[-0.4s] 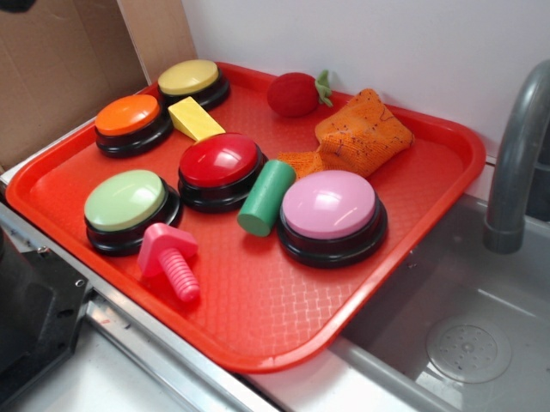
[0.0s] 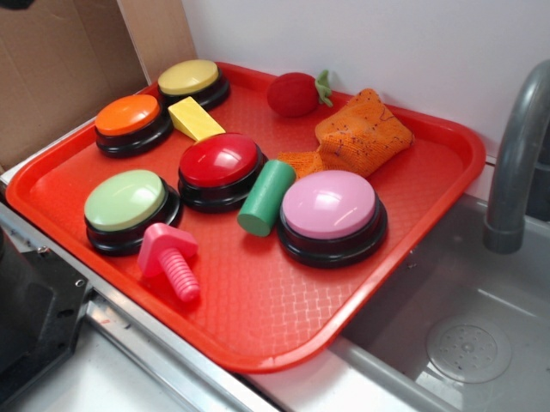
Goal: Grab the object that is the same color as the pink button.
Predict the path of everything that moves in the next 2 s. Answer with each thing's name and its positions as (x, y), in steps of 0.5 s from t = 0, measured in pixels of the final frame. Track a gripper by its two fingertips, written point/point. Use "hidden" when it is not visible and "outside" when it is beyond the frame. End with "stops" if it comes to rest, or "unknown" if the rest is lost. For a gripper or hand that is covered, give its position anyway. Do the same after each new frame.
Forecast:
robot's right gripper: outside/(27, 7) (48, 103)/(94, 123) (93, 182)/(146, 207) (128, 229)/(186, 254) (150, 244)/(192, 261)

